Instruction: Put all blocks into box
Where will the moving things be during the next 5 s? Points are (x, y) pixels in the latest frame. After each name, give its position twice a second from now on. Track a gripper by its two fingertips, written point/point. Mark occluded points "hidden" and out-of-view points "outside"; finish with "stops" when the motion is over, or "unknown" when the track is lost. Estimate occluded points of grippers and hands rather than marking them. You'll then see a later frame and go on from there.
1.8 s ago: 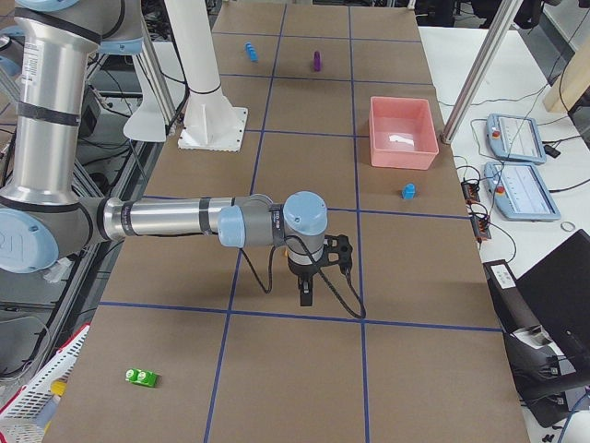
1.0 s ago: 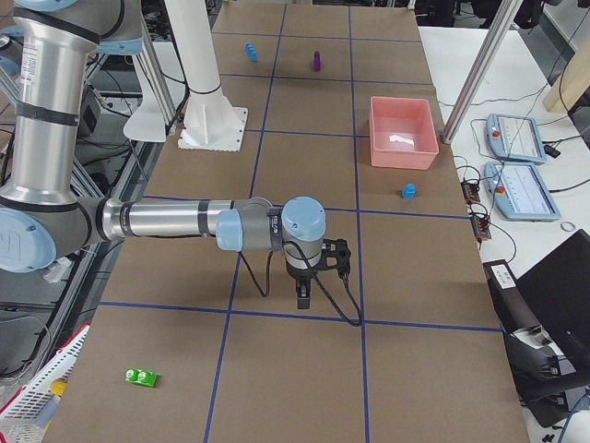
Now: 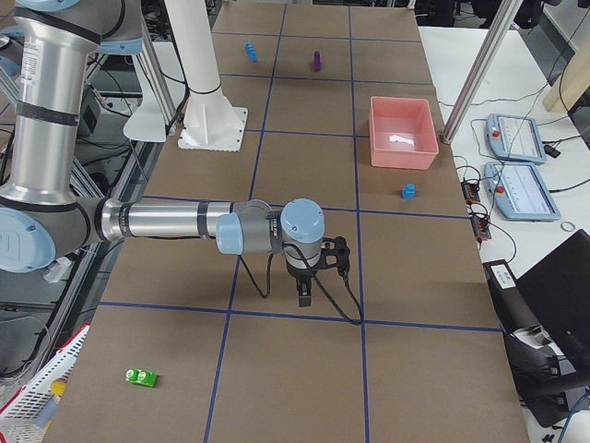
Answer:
orange block: hidden hidden (295, 251) (295, 251) (300, 243) (312, 224) (324, 205) (351, 174) (379, 142) (390, 129) (388, 133)
robot's left gripper: outside/(322, 2) (326, 3)/(322, 10) (332, 15)/(327, 21) (332, 26)/(326, 32) (331, 34)/(323, 41) (329, 43)/(318, 49) (323, 52)/(309, 55) (320, 57)/(305, 60) (318, 61)/(303, 63) stops
robot's right gripper: (302, 267)/(304, 298) (311, 248)/(313, 278) (319, 236)/(320, 261) (310, 233)/(310, 256) (302, 242)/(301, 265) (301, 244)/(299, 257) (326, 206)/(325, 214) (375, 142)/(373, 149) (395, 126)/(392, 132) (394, 126)/(392, 131) (389, 126)/(386, 132)

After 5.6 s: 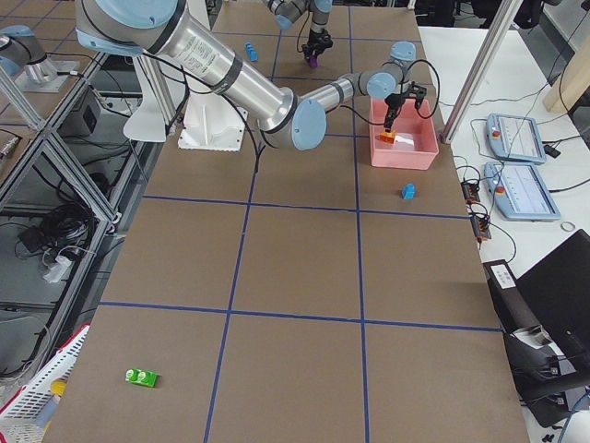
purple block: (313, 60) (341, 65) (367, 70) (383, 79) (399, 88) (407, 98) (403, 109) (400, 119) stops
small blue block: (408, 191) (408, 191) (408, 191) (408, 191) (408, 191) (409, 183) (411, 163) (413, 142) (406, 136) (394, 138) (383, 140)
robot's left gripper: (313, 64)/(307, 65) (327, 64)/(322, 66) (368, 72)/(365, 75) (404, 80)/(402, 84) (410, 89)/(409, 93) (411, 92)/(410, 99) (413, 78)/(412, 87) (386, 60)/(384, 66) (345, 45)/(338, 52) (313, 34)/(303, 41) (296, 37)/(285, 42)
robot's right gripper: (392, 121)/(388, 132) (406, 136)/(401, 153) (414, 172)/(411, 188) (416, 188)/(413, 204) (413, 186)/(410, 202) (409, 187)/(406, 200) (413, 185)/(412, 191) (415, 144)/(414, 150) (396, 127)/(394, 132) (388, 109)/(383, 125) (369, 136)/(363, 154)

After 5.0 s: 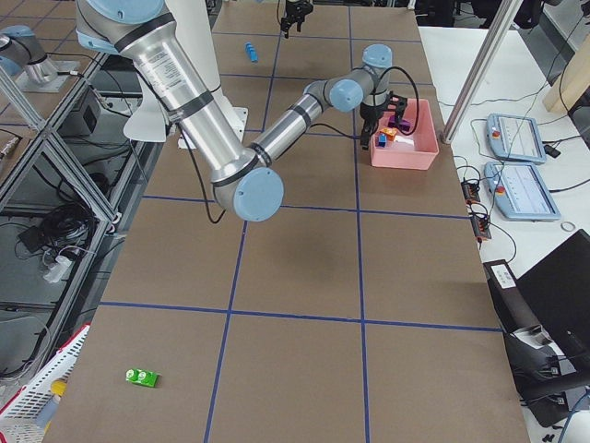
long blue block: (251, 52) (251, 52) (251, 52) (251, 52) (251, 52) (253, 52) (270, 55) (288, 58) (318, 63) (367, 73) (396, 92)
green block: (141, 377) (141, 377) (141, 377) (141, 377) (141, 377) (141, 377) (141, 377) (141, 377) (141, 377) (141, 377) (155, 369)
robot's left gripper: (295, 37)/(284, 43) (281, 47)/(269, 52) (269, 55)/(256, 60) (259, 53)/(246, 58) (256, 53)/(243, 59) (254, 55)/(245, 59) (251, 57)/(246, 59) (274, 66)/(270, 68) (323, 62)/(321, 64) (375, 67)/(375, 70) (405, 87)/(405, 91)
robot's right gripper: (366, 140)/(360, 158) (326, 193)/(325, 214) (309, 217)/(312, 239) (297, 236)/(302, 259) (272, 256)/(275, 281) (244, 276)/(248, 303) (212, 308)/(216, 339) (179, 350)/(178, 384) (150, 365)/(140, 401) (140, 364)/(127, 400) (146, 367)/(139, 387)

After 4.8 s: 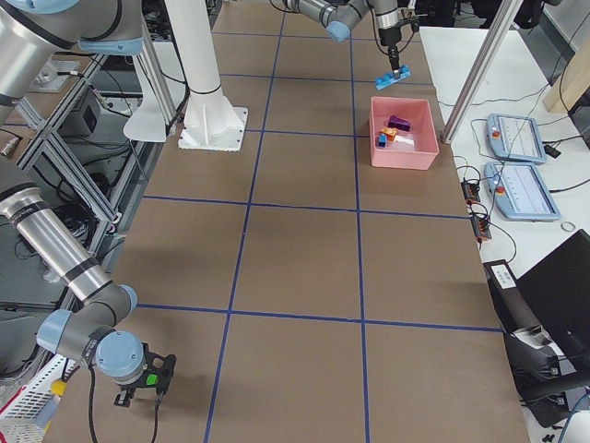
long blue block: (393, 78) (399, 107) (405, 129) (407, 135) stops
green block: (141, 377) (170, 359) (226, 320) (327, 243) (353, 200) (379, 156) (398, 129) (402, 143) (404, 149) stops
robot's left gripper: (396, 79)/(397, 82) (404, 95)/(405, 99) (400, 92)/(401, 100) (383, 75)/(384, 82) (370, 53)/(368, 59) (368, 28)/(362, 37) (360, 14)/(354, 23) (350, 7)/(345, 14) (346, 1)/(342, 8) outside/(338, 6) outside/(337, 5)
robot's right gripper: (142, 363)/(130, 397) (157, 363)/(153, 375) (221, 319)/(217, 331) (331, 237)/(329, 247) (384, 155)/(382, 163) (399, 129)/(396, 136) (398, 122)/(395, 129) (399, 123)/(393, 141) (382, 173)/(378, 197) (335, 250)/(335, 280) (300, 288)/(302, 321)

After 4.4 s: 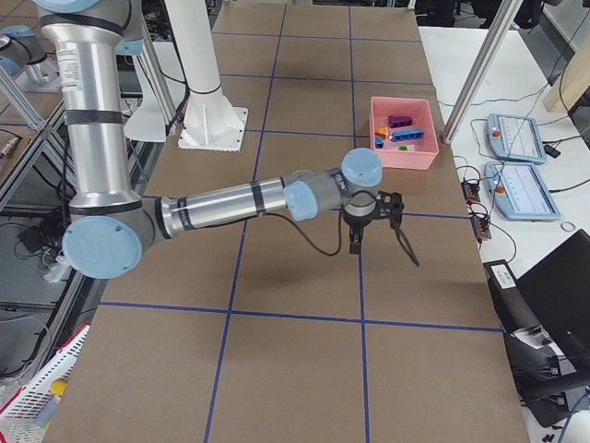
robot's left gripper: outside/(339, 6) outside/(338, 5) outside/(336, 5) outside outside outside outside stops
robot's right gripper: (352, 228)/(351, 257) (304, 284)/(306, 317) (306, 282)/(308, 314) (310, 272)/(313, 305) (312, 271)/(314, 303) (312, 270)/(315, 302) (315, 267)/(319, 299) (319, 264)/(323, 297) (320, 263)/(323, 295) (322, 263)/(327, 295) (323, 262)/(329, 295)

